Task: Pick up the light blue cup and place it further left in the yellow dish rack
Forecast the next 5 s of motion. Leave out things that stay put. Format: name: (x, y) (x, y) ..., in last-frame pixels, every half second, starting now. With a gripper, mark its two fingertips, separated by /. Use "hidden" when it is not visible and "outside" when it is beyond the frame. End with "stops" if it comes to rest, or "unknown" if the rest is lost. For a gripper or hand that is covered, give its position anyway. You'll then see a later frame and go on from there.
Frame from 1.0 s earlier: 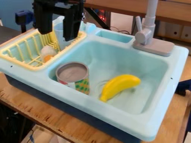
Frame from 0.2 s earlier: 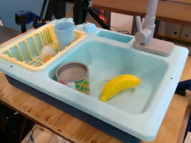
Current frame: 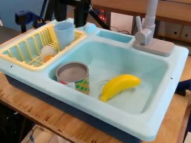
light blue cup: (65, 36) (65, 36) (65, 36) (66, 35) (64, 32) (57, 22) (53, 17) (50, 22) (49, 27) (49, 29) (50, 31)
black robot gripper: (61, 21)/(80, 27) (65, 29)/(83, 35) (68, 30)/(81, 36) (69, 30)/(74, 34) (67, 27)/(71, 30) (58, 15)/(63, 18) (55, 9)/(60, 12) (53, 15)/(58, 19) (53, 21)/(58, 24) (50, 19)/(59, 22) (48, 17)/(61, 20)

